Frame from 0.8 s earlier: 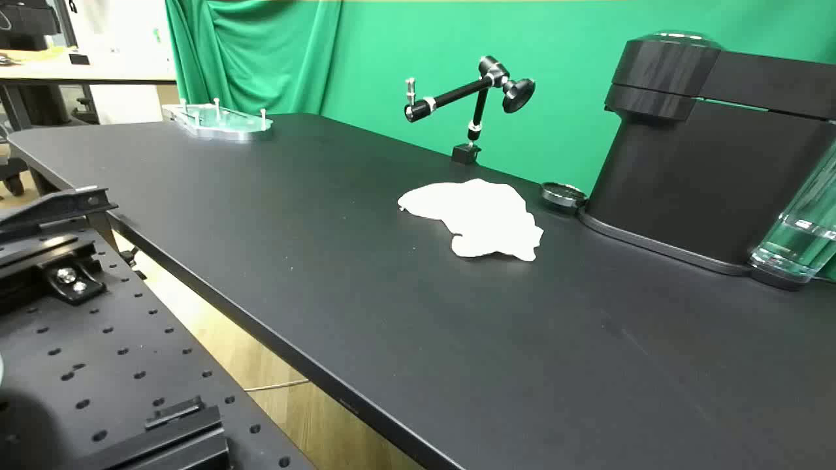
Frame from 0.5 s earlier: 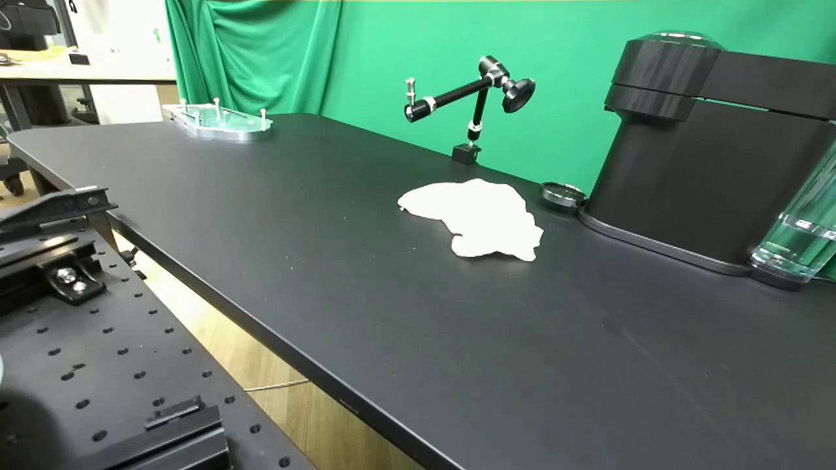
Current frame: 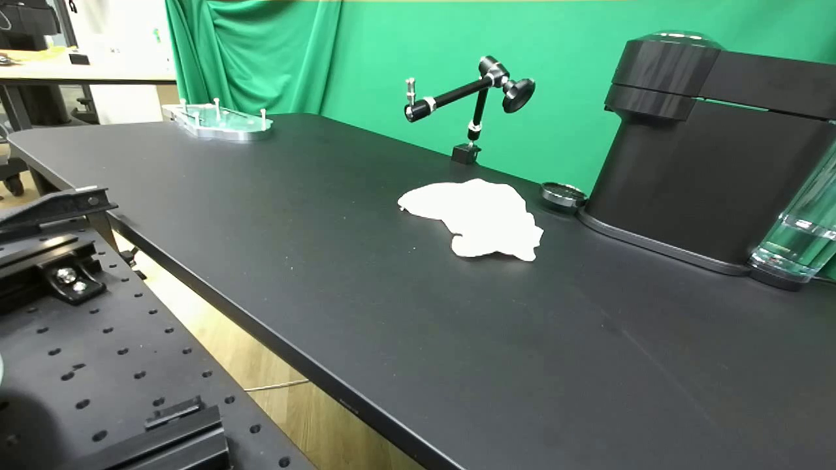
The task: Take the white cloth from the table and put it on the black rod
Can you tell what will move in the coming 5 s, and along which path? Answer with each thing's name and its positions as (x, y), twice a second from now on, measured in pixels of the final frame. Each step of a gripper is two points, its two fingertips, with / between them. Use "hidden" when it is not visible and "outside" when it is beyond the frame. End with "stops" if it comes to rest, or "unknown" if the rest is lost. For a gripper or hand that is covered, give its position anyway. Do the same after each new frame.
gripper: outside outside outside outside (471, 53)/(393, 36) (481, 92)/(400, 70) (560, 131)/(475, 125) (573, 185)/(494, 181) (554, 211)/(483, 203) (548, 231)/(481, 220) (529, 237)/(469, 220)

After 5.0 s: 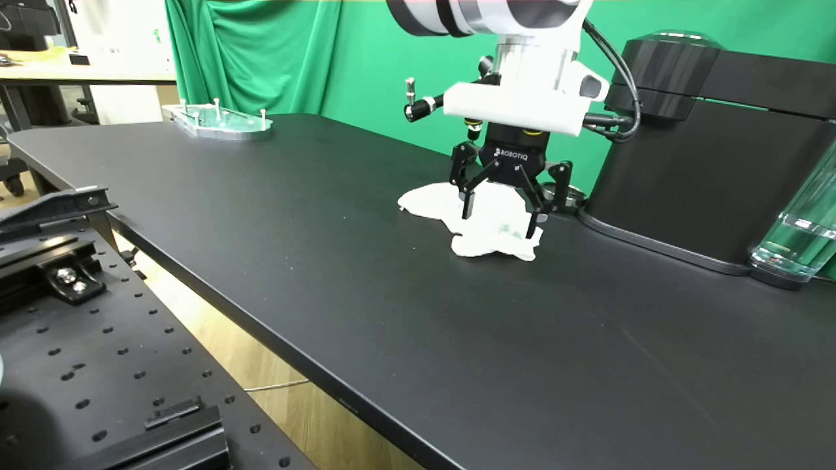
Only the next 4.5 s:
white cloth: (479, 215) (478, 216) (479, 212) (483, 198) (461, 154) (438, 109) (430, 113) (430, 133) stops
gripper: (529, 237)/(469, 220) (506, 244)/(478, 234) (494, 232)/(493, 231) (514, 161)/(513, 161) (501, 49)/(500, 49) (438, 1)/(437, 1) (405, 24)/(404, 24) (413, 59)/(390, 57) (418, 56)/(372, 53) (397, 58)/(347, 57)

